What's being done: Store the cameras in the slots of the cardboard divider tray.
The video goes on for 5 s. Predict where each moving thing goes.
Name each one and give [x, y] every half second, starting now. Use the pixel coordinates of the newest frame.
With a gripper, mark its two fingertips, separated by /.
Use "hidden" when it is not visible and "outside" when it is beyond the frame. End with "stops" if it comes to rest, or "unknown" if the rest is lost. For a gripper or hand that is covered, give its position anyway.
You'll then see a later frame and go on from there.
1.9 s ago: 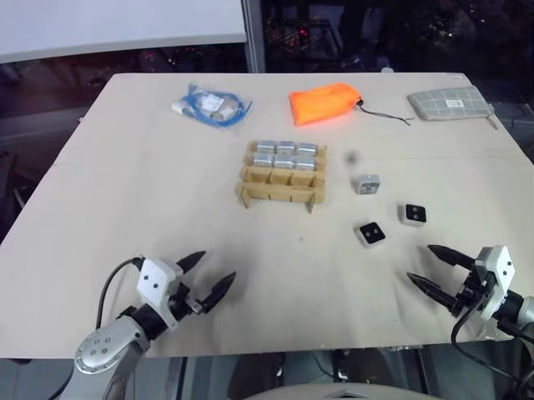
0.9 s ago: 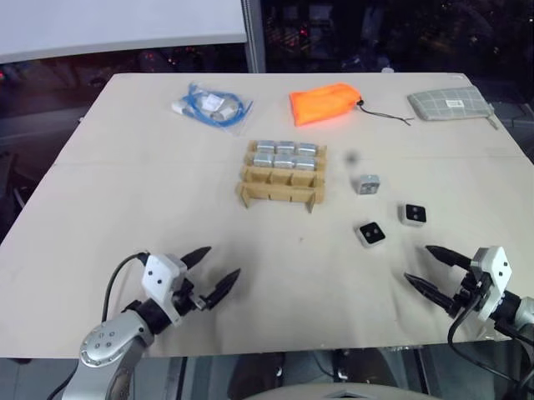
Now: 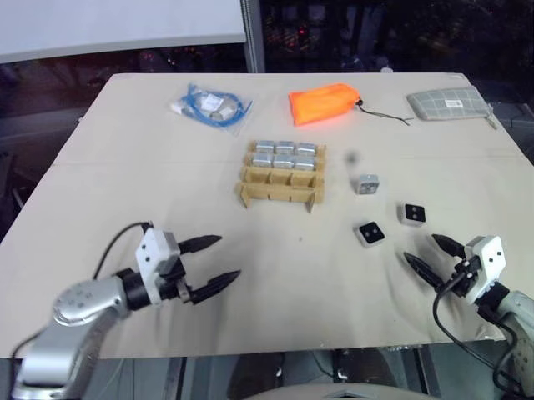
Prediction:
small silver camera with black face: [413, 215] [406, 212] [399, 209] [392, 206] [388, 204] [389, 208] [389, 209] [379, 200] [322, 199] [295, 201] [292, 200]
small silver camera with black face: [370, 234] [365, 233] [359, 230] [353, 228] [349, 227] [353, 229] [355, 229] [355, 229] hidden hidden hidden
small silver cube camera: [367, 184] [360, 183] [354, 182] [347, 181] [343, 179] [348, 180] stops
left gripper: [222, 238]/[241, 271] [218, 182]/[224, 231] [221, 181]/[227, 230] [223, 180]/[231, 229] [225, 180]/[234, 228] [226, 179]/[236, 226] [227, 178]/[238, 224] [241, 181]/[255, 216] [276, 192]/[290, 211] [286, 194]/[301, 211] [288, 196]/[301, 205]
right gripper: [404, 252]/[431, 234] [395, 228]/[426, 222] [387, 220]/[419, 214] [380, 212]/[412, 206] [372, 209]/[403, 200] [370, 207]/[396, 199] [370, 207]/[395, 199] [360, 201]/[378, 184] [307, 210]/[310, 178] [285, 216]/[278, 179] [278, 218]/[275, 176]

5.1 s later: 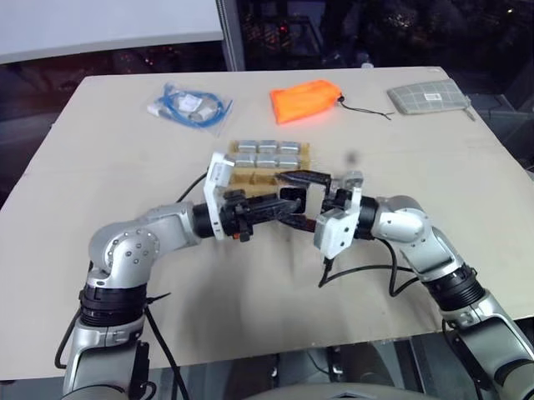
small silver camera with black face: [292, 200] [270, 173] [245, 171] [258, 162] [261, 163] [260, 171] stops
small silver camera with black face: hidden [361, 229] [369, 233] [370, 233] stops
small silver cube camera: [352, 179] [359, 180] [366, 182] [368, 182] [371, 182] [371, 182] [367, 181] [365, 181] [368, 181] stops
left gripper: [288, 197]/[300, 203] [269, 170]/[278, 177] [249, 167]/[258, 173] [259, 158]/[268, 168] [261, 158]/[268, 171] [260, 154]/[257, 179] [261, 116]/[265, 152] [224, 144]/[239, 175] [223, 154]/[236, 186] [238, 152]/[241, 190] [258, 148]/[255, 184]
right gripper: [277, 218]/[275, 175] [325, 223]/[341, 183] [400, 225]/[416, 192] [400, 229]/[416, 194] [403, 231]/[421, 195] [403, 230]/[421, 195] [393, 236]/[413, 201] [379, 242]/[401, 212] [371, 234]/[393, 204] [364, 225]/[385, 193] [368, 231]/[396, 201]

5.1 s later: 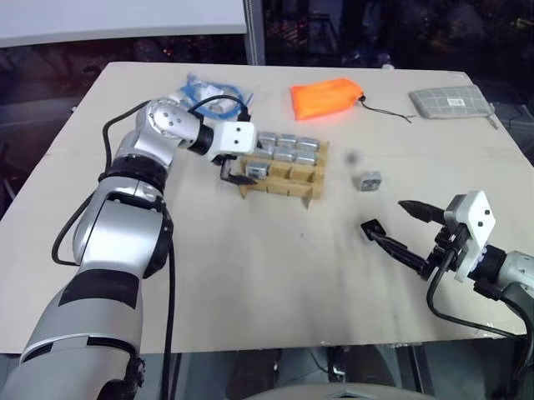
left gripper: [262, 148]/[258, 182] [259, 151]/[256, 180] [259, 154]/[257, 176] [262, 156]/[260, 173] [264, 158]/[263, 170] [265, 158]/[267, 171] [269, 135]/[270, 165] [249, 132]/[251, 170] [211, 165]/[217, 202] [204, 173]/[211, 212] [209, 183]/[213, 223]
right gripper: [369, 232]/[398, 202] [369, 231]/[398, 201] [369, 231]/[398, 200] [369, 230]/[398, 198] [370, 229]/[397, 197] [370, 229]/[397, 197] [368, 229]/[396, 198] [363, 234]/[390, 207] [355, 239]/[384, 220] [353, 237]/[384, 222] [349, 233]/[376, 219]

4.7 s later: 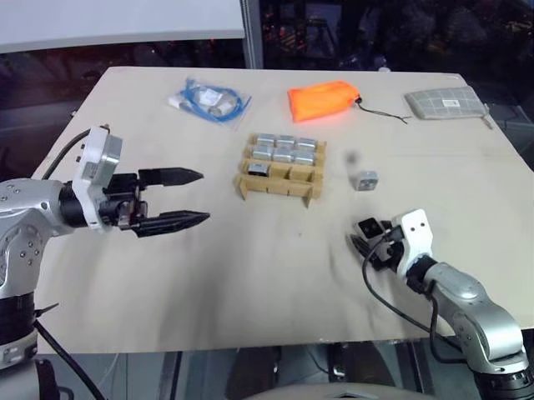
small silver camera with black face: [370, 229] [363, 225] [337, 216] [300, 208] [293, 212] [296, 212] [267, 154] [273, 160] [279, 166] [281, 171] [277, 172]
left gripper: [204, 176]/[210, 215] [212, 188]/[214, 228] [240, 198]/[245, 228] [279, 200]/[291, 215] [284, 199]/[297, 210] [286, 203]/[300, 208] [265, 147]/[279, 157] [273, 151]/[282, 164] [281, 156]/[285, 171] [290, 143]/[290, 168] [252, 134]/[253, 166]
right gripper: [350, 235]/[381, 221] [349, 232]/[372, 217] [328, 225]/[343, 205] [295, 221]/[301, 191] [290, 226]/[292, 194] [287, 227]/[297, 182] [343, 217]/[365, 182] [354, 222]/[376, 188] [364, 226]/[387, 193] [371, 227]/[395, 195] [381, 209]/[404, 179]

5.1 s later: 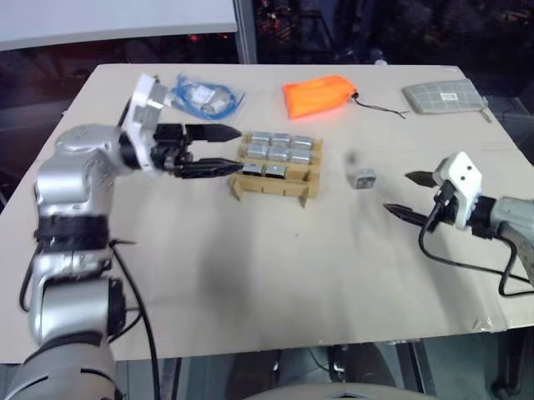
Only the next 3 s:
small silver cube camera: [364, 178] [365, 179] [363, 178] [360, 178] [342, 166] [292, 152] [292, 172]
left gripper: [242, 133]/[244, 166] [219, 179]/[231, 211] [217, 180]/[232, 211] [215, 179]/[233, 210] [215, 180]/[231, 211] [179, 172]/[202, 198] [178, 172]/[201, 199]
right gripper: [384, 205]/[406, 175] [370, 192]/[376, 163] [361, 195]/[368, 167] [357, 185]/[364, 170] [340, 171]/[348, 158] [291, 160]/[297, 143] [295, 178]/[299, 162]

